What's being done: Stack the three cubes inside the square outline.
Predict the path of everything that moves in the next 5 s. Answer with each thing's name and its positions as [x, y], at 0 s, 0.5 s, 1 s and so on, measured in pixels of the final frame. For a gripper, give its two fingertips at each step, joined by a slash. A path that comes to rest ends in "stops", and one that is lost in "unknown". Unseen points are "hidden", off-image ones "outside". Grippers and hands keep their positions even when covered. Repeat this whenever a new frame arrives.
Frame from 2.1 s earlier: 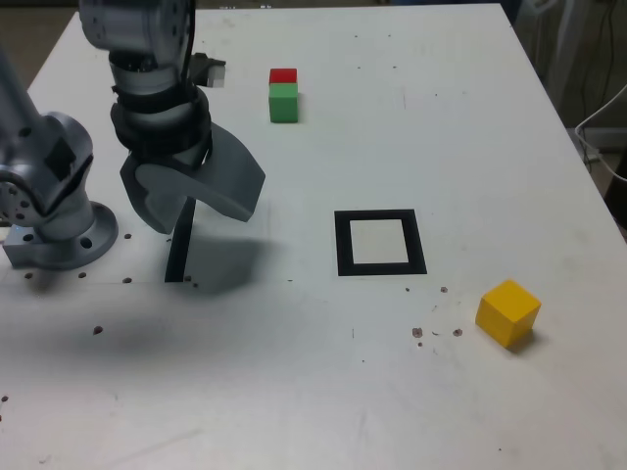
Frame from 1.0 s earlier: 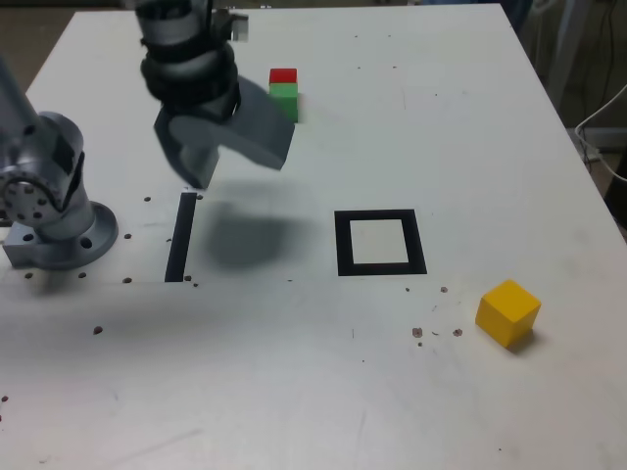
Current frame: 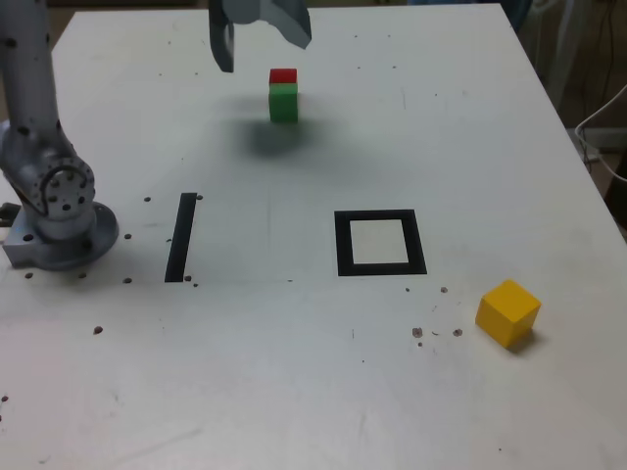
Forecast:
gripper: [307, 68]/[234, 63] [305, 73]/[240, 63] [307, 89]/[248, 79] [314, 95]/[260, 85] [301, 100]/[266, 93] [302, 100]/[272, 96] [302, 100]/[276, 96] [302, 97]/[276, 94] [301, 95]/[275, 91] stops

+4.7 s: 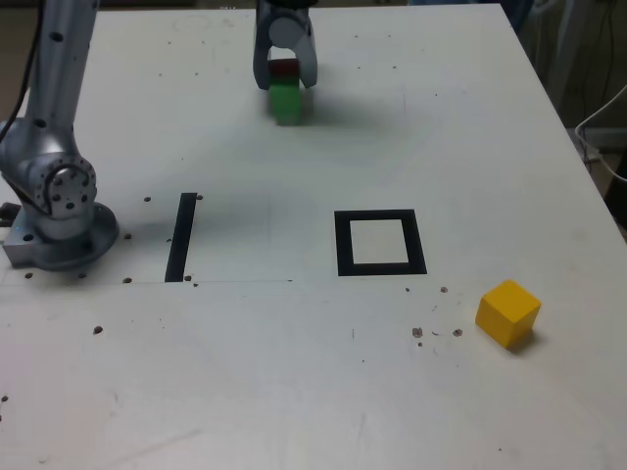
red cube: [284, 78] [284, 79] [284, 82] [288, 89] [290, 88] [291, 87] [290, 87] [289, 83] [296, 73] [308, 104] [321, 136]
gripper: [302, 89]/[275, 86] [299, 92]/[273, 89] [309, 93]/[273, 89] [315, 106]/[270, 99] [329, 96]/[275, 90] [312, 94]/[275, 90] [296, 91]/[279, 89] [290, 88]/[279, 87] [299, 55]/[287, 54] [305, 68]/[292, 67] [321, 130]/[306, 130]

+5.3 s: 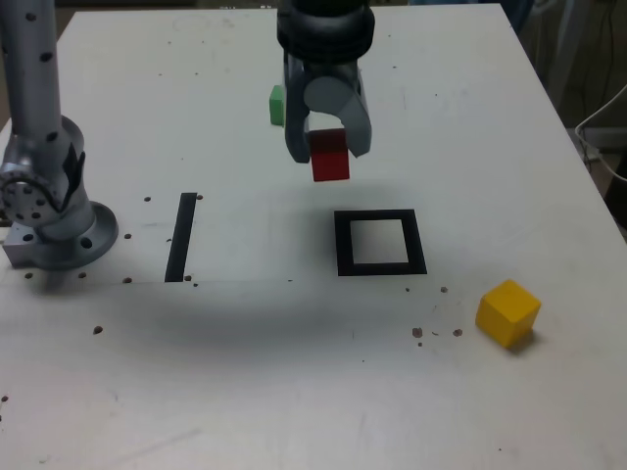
red cube: [329, 155] [348, 181] [368, 206] [382, 227] stops
gripper: [329, 150]/[314, 150] [360, 184]/[344, 184] [382, 214]/[366, 214] [399, 223]/[364, 223] [413, 222]/[358, 220] [435, 219]/[352, 215] [424, 202]/[339, 198] [434, 212]/[343, 217] [466, 208]/[384, 238] [537, 259]/[461, 294] [541, 306]/[482, 334]

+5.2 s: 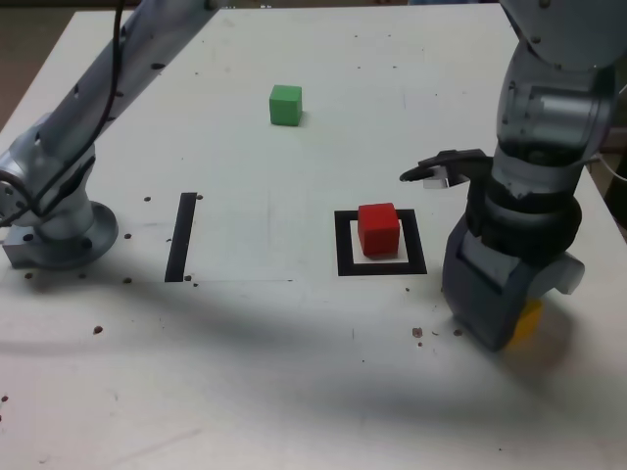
yellow cube: [510, 313] [494, 283] [477, 253] [435, 212] [362, 180] [373, 193] [381, 197] [381, 201] [378, 204] stops
gripper: [533, 308]/[487, 333] [524, 316]/[493, 333] [506, 313]/[484, 325] [445, 224]/[417, 229] [369, 191]/[342, 192] [382, 199]/[356, 201] [396, 207]/[363, 210] [401, 213]/[361, 215] [437, 213]/[353, 215] [434, 205]/[350, 208] [429, 184]/[341, 188]

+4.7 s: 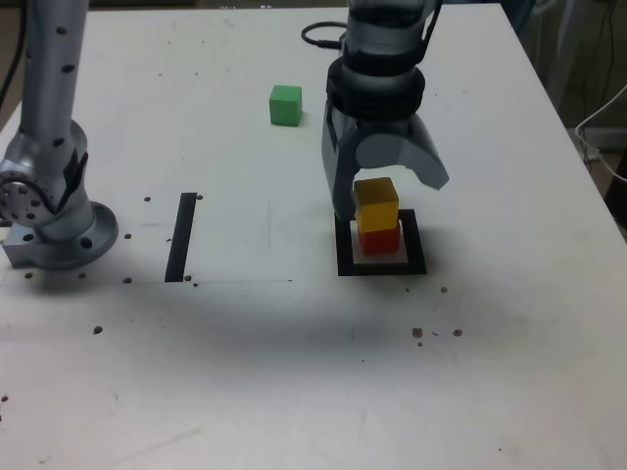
green cube: [286, 106] [286, 106] [286, 106] [286, 106] [286, 106] [286, 106] [292, 105] [304, 88] [318, 66] [347, 89] [364, 118]
gripper: [432, 202]/[348, 205] [406, 159]/[318, 162] [337, 95]/[258, 87] [316, 113]/[248, 94] [317, 116]/[264, 102] [304, 116]/[271, 108] [294, 114]/[280, 111] [291, 93]/[285, 92] [310, 73]/[303, 72] [338, 100]/[331, 99] [354, 127]/[347, 126]

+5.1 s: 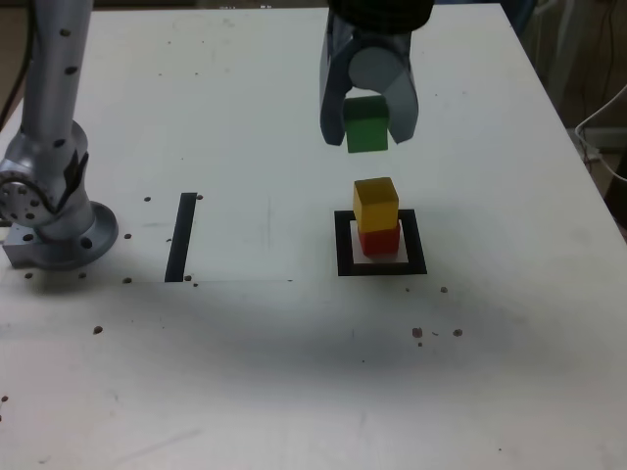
green cube: [366, 123] [366, 150] [371, 163] [375, 166] [376, 170] [374, 174] stops
gripper: [355, 133]/[348, 132] [353, 153]/[345, 152] [361, 177]/[351, 175] [369, 176]/[352, 174] [385, 182]/[353, 178] [432, 192]/[347, 178] [433, 186]/[346, 172] [435, 183]/[345, 169] [393, 143]/[295, 133] [271, 138]/[174, 124] [229, 215]/[142, 200]

